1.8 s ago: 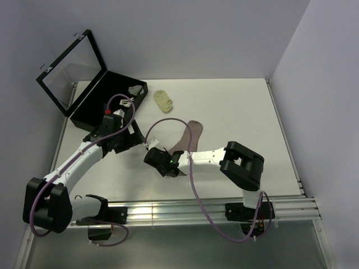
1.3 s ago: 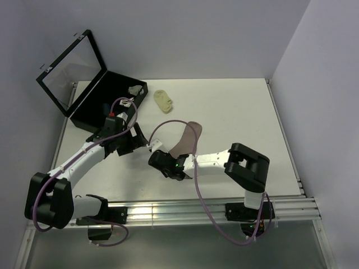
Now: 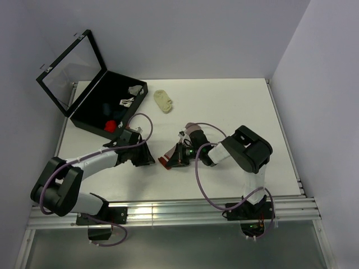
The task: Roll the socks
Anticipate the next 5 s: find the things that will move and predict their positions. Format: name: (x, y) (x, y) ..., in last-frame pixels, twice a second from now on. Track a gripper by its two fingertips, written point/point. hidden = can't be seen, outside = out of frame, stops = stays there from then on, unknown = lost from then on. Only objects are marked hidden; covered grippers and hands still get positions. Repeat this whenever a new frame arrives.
robot's left gripper: (150, 163)/(154, 161) (155, 161)/(160, 159) (159, 159)/(164, 157) (163, 156)/(167, 155) (162, 156)/(168, 154) (156, 161)/(165, 158) (159, 163)/(166, 160) (164, 162)/(169, 160) (168, 159)/(169, 159) (166, 159)/(166, 159) (165, 159)/(166, 159)
robot's right gripper: (166, 165)/(166, 165) (167, 165)/(167, 165) (166, 164)/(167, 165) (164, 161)/(169, 161) (169, 162)/(169, 162) (167, 163)/(167, 163) (170, 165)/(170, 165) (171, 165)/(171, 165) (169, 162)/(173, 163) (170, 160)/(175, 158) (171, 166)/(174, 164)

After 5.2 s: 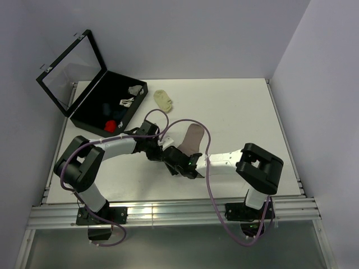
brown sock with red cuff: (187, 145) (186, 145) (185, 146) (185, 147) (185, 147) (185, 146) (187, 146) (188, 145) (187, 145) (183, 143) (180, 144)
robot's left gripper: (165, 159)/(165, 159) (161, 160)/(163, 159) (153, 164)/(162, 159) (158, 163)/(165, 159) (162, 163)/(167, 161) (167, 161)/(167, 161) (168, 161)/(168, 161) (168, 160)/(169, 160) (167, 159)/(167, 159) (159, 155)/(159, 155) (150, 154)/(160, 149)

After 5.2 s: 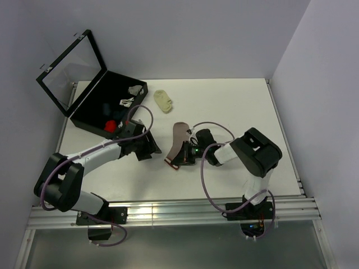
robot's left gripper: (152, 157)/(161, 152) (161, 162)/(169, 159) (165, 160)/(171, 158) (167, 159)/(172, 157) (167, 159)/(172, 157) (166, 159)/(172, 157) (149, 151)/(159, 145) (152, 161)/(163, 155) (158, 162)/(164, 158) (163, 159)/(164, 158) (162, 159)/(164, 159)
robot's right gripper: (172, 164)/(172, 164) (175, 164)/(175, 164) (175, 162)/(176, 163) (177, 159)/(181, 158) (176, 164)/(180, 161) (175, 164)/(177, 163) (167, 165)/(167, 165) (166, 164)/(166, 164) (167, 165)/(167, 165) (166, 165)/(169, 164) (163, 166)/(168, 162)

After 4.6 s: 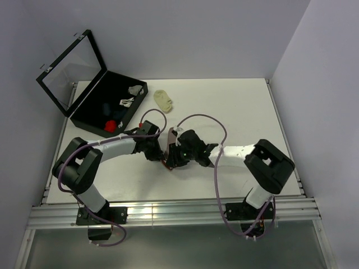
brown sock with red cuff: (173, 147) (174, 147) (174, 147) (173, 149) (168, 153) (168, 154) (168, 153) (169, 152) stops
robot's left gripper: (162, 159)/(164, 158) (162, 159)/(164, 159) (162, 159)/(164, 158) (147, 150)/(157, 146) (146, 161)/(154, 156) (153, 163)/(158, 160) (156, 161)/(158, 160) (157, 161)/(158, 160) stops
robot's right gripper: (166, 165)/(169, 164) (162, 166)/(167, 162) (168, 164)/(168, 164) (166, 166)/(166, 166) (163, 167)/(163, 167) (163, 168)/(163, 168) (163, 160)/(168, 159) (160, 167)/(165, 161) (164, 172)/(168, 167) (162, 168)/(169, 161) (162, 172)/(166, 166)

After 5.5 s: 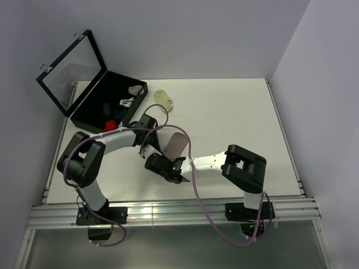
brown sock with red cuff: (172, 150) (173, 150) (167, 153) (167, 154) (168, 153) (170, 150) (172, 147) (172, 147) (167, 149) (162, 151) (159, 152)
robot's left gripper: (159, 154)/(161, 154) (146, 143)/(157, 139) (142, 156)/(152, 150) (151, 162)/(159, 158) (158, 158)/(159, 158) (160, 153)/(161, 153) (161, 151)/(162, 151) (160, 151)/(162, 151) (148, 148)/(159, 145) (142, 156)/(152, 150) (149, 158)/(155, 154)
robot's right gripper: (164, 167)/(166, 165) (165, 166)/(165, 166) (163, 165)/(163, 165) (165, 166)/(165, 166) (166, 162)/(169, 161) (163, 164)/(170, 157) (166, 165)/(172, 157) (169, 161)/(169, 160) (165, 162)/(165, 162) stops

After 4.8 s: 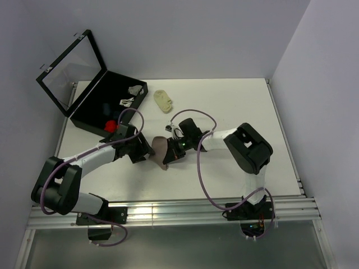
brown sock with red cuff: (159, 152) (159, 151) (160, 151) (160, 151) (163, 152) (166, 153) (166, 153) (167, 152) (168, 151) (164, 153) (162, 153)
robot's left gripper: (146, 158)/(154, 152) (150, 158)/(154, 155) (150, 158)/(154, 155) (150, 157)/(153, 155) (152, 155)/(156, 154) (155, 156)/(160, 155) (156, 155)/(161, 155) (157, 155)/(161, 154) (152, 152)/(161, 151) (136, 145)/(145, 140) (145, 156)/(153, 150)
robot's right gripper: (164, 163)/(164, 163) (164, 161)/(164, 161) (163, 146)/(166, 144) (161, 148)/(164, 146) (172, 149)/(175, 149) (173, 150)/(178, 148) (158, 167)/(164, 160) (160, 165)/(165, 159) (164, 160)/(164, 160) stops

